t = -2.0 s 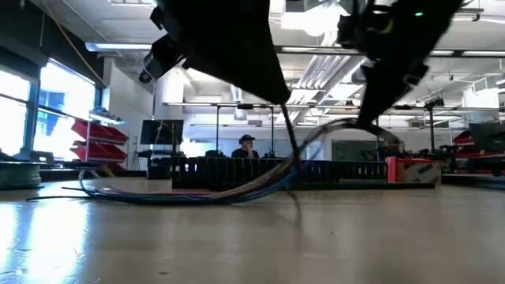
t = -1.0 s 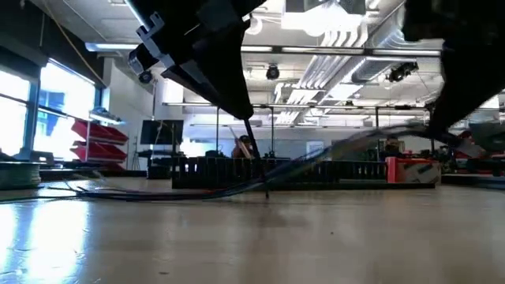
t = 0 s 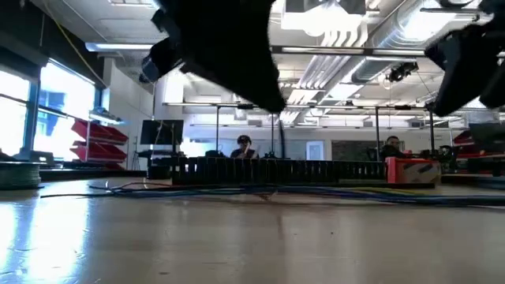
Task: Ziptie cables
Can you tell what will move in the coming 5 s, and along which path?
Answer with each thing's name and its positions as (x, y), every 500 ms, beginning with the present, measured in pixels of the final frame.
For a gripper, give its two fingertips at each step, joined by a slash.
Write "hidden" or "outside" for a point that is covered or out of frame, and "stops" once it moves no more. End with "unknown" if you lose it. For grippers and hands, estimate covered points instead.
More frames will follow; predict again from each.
black zip tie: (282, 158) (332, 170) (337, 169) (342, 167) (331, 170) (320, 172) (312, 171) (313, 178) (318, 189) (324, 201) (323, 203)
left gripper: (281, 110)/(277, 110) (339, 117)/(335, 117) (350, 111)/(345, 110) (360, 105)/(355, 104) (354, 103)/(350, 103) (349, 102)/(344, 102) (341, 93)/(336, 93) (340, 103)/(335, 103) (344, 127)/(339, 126) (348, 150)/(343, 148) (345, 138)/(340, 137)
right gripper: (439, 113)/(489, 106) (410, 104)/(456, 90) (374, 87)/(404, 77) (339, 69)/(351, 63) (329, 68)/(343, 61) (320, 67)/(335, 59) (311, 64)/(327, 53) (302, 88)/(318, 76) (292, 131)/(308, 119) (281, 173)/(299, 161) (277, 175)/(288, 169)

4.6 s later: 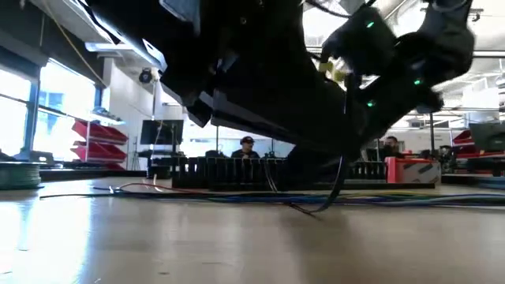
multicolored wire bundle: (304, 198) (304, 198) (304, 198) (305, 187) (306, 176) (307, 178) (308, 181) stops
black zip tie: (325, 204) (322, 202) (320, 201) (323, 183) (327, 165) (326, 167) (324, 174) (323, 173) (322, 173) (322, 175) (322, 177)
left gripper: (349, 155)/(344, 153) (344, 134)/(339, 133) (339, 113)/(335, 112) (346, 87)/(342, 88) (352, 60)/(350, 65) (348, 67)/(346, 71) (342, 82)/(339, 86) (341, 69)/(339, 73) (341, 60)/(339, 65) (340, 66)/(337, 71) (338, 72)/(336, 77)
right gripper: (279, 181)/(297, 170) (276, 173)/(286, 168) (273, 164)/(276, 167) (278, 142)/(281, 146) (282, 120)/(286, 124) (284, 109)/(287, 113) (284, 100)/(288, 104) stops

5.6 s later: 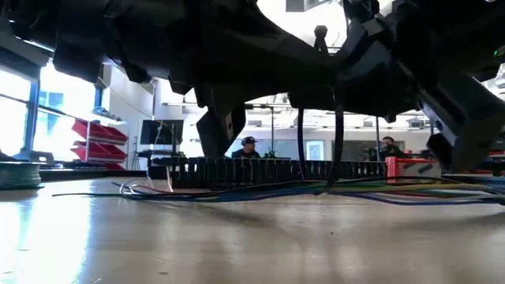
multicolored wire bundle: (309, 188) (309, 185) (309, 187) (304, 195) (296, 201) stops
black zip tie: (322, 180) (322, 177) (317, 168) (306, 146) (296, 183) (304, 196) (310, 197) (314, 198) (319, 200) (312, 205) (311, 206)
left gripper: (338, 71)/(335, 76) (335, 69)/(332, 73) (324, 81)/(321, 86) (303, 82)/(300, 87) (304, 81)/(301, 89) (295, 116)/(290, 123) (293, 152)/(282, 155) (306, 131)/(295, 130) (299, 140)/(296, 141) (292, 151)/(289, 153) (290, 153)/(287, 155)
right gripper: (291, 98)/(295, 103) (292, 92)/(296, 96) (294, 89)/(297, 93) (296, 79)/(299, 85) (290, 82)/(293, 87) (287, 90)/(290, 95) (292, 99)/(294, 103) (302, 107)/(305, 113) (317, 104)/(322, 114) (445, 128)/(466, 130) (485, 181)/(503, 229)

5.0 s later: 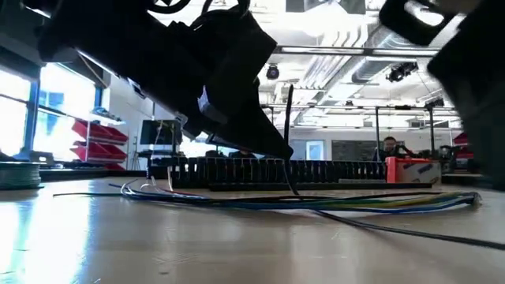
multicolored wire bundle: (296, 202) (296, 202) (296, 203) (296, 203) (296, 202) (296, 202) (303, 206) (309, 208) stops
black zip tie: (311, 206) (308, 207) (298, 209) (313, 206) (339, 203) (350, 206) (361, 207) (363, 208) (356, 212) (350, 216) (335, 215)
left gripper: (290, 153)/(287, 155) (288, 159)/(285, 160) (280, 181)/(277, 182) (282, 167)/(279, 169) (307, 128)/(303, 130) (319, 113)/(315, 115) (342, 105)/(338, 106) (352, 94)/(348, 96) (345, 86)/(341, 88) (338, 78)/(333, 80) (322, 89)/(317, 92)
right gripper: (485, 181)/(503, 229) (383, 178)/(467, 249) (317, 158)/(386, 217) (367, 145)/(406, 163) (364, 110)/(384, 120) (415, 75)/(427, 83) (421, 66)/(432, 73) (413, 74)/(424, 80) (431, 82)/(443, 86) (449, 90)/(463, 92) outside

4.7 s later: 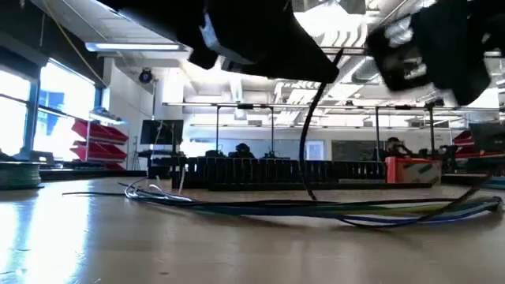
black zip tie: (347, 218) (335, 215) (338, 215) (341, 215) (341, 215) (342, 215) (341, 215) (347, 212) (375, 214) (411, 207) (425, 205)
left gripper: (335, 75)/(331, 77) (321, 90)/(317, 92) (323, 94)/(318, 97) (322, 101)/(317, 103) (311, 106)/(306, 108) (299, 111)/(295, 113) (298, 113)/(294, 115) (297, 114)/(294, 116) (321, 85)/(315, 86) (343, 110)/(337, 111) (344, 140)/(333, 142)
right gripper: (456, 93)/(470, 95) outside outside outside outside outside outside outside (466, 91)/(475, 99) (448, 76)/(457, 83) (440, 69)/(448, 77)

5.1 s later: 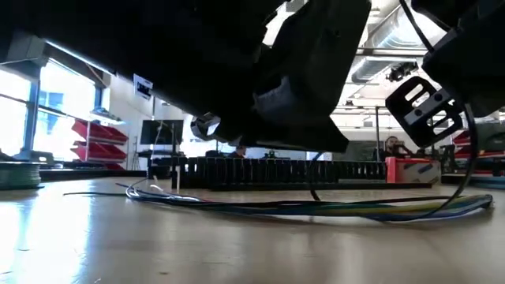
multicolored wire bundle: (308, 208) (307, 208) (306, 208) (301, 207) (297, 206) (295, 207) stops
black zip tie: (426, 205) (441, 212) (456, 218) (459, 216) (436, 210) (433, 190) (436, 177) (436, 177) (410, 167) (402, 175) (395, 183)
left gripper: (342, 146)/(331, 148) (342, 156)/(332, 157) (341, 167)/(333, 166) (340, 156)/(334, 157) (357, 106)/(351, 107) (339, 115)/(327, 113) (343, 196)/(312, 196) (365, 195)/(339, 197) (343, 173)/(335, 174) (340, 163)/(332, 164) (336, 154)/(329, 154)
right gripper: (439, 69)/(447, 76) (437, 66)/(446, 72) (436, 63)/(445, 69) (434, 62)/(443, 68) (410, 72)/(419, 78) (405, 64)/(414, 71) (409, 54)/(417, 62) (413, 50)/(422, 58) (411, 52)/(419, 59) (408, 46)/(416, 53) (405, 40)/(413, 47)

